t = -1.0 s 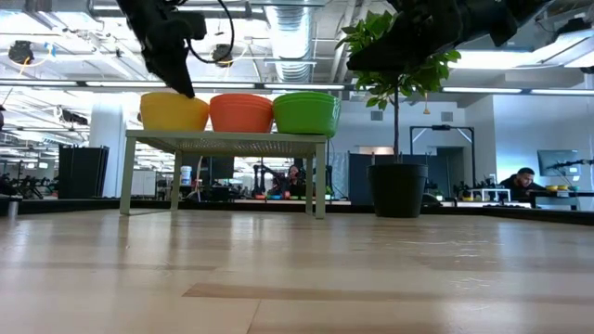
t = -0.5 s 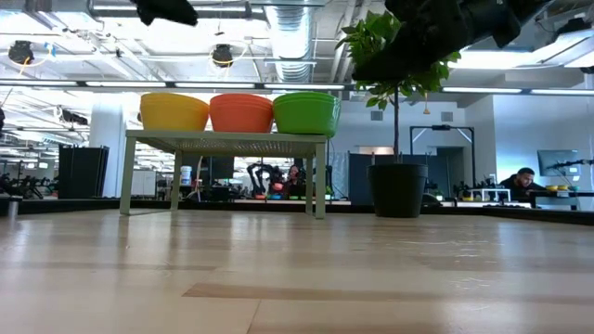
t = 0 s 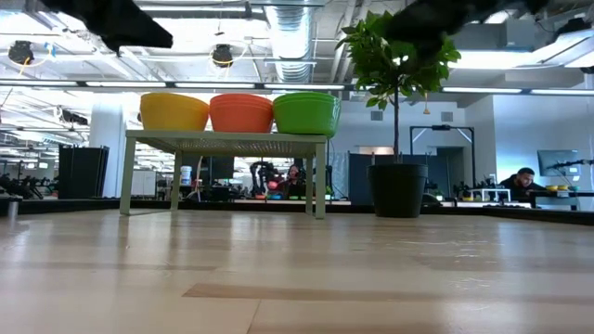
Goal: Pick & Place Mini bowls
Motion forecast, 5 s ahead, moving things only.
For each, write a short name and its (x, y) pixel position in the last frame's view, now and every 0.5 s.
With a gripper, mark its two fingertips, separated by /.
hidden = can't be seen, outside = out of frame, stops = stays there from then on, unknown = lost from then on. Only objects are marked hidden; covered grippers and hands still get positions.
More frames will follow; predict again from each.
robot's left gripper: (174, 42)/(174, 38) (148, 46)/(144, 40) (137, 34)/(128, 26) (153, 70)/(147, 63) stops
robot's right gripper: (383, 26)/(380, 33) (449, 31)/(443, 38) (476, 53)/(469, 60) (478, 66)/(471, 72) (474, 75)/(467, 82) stops

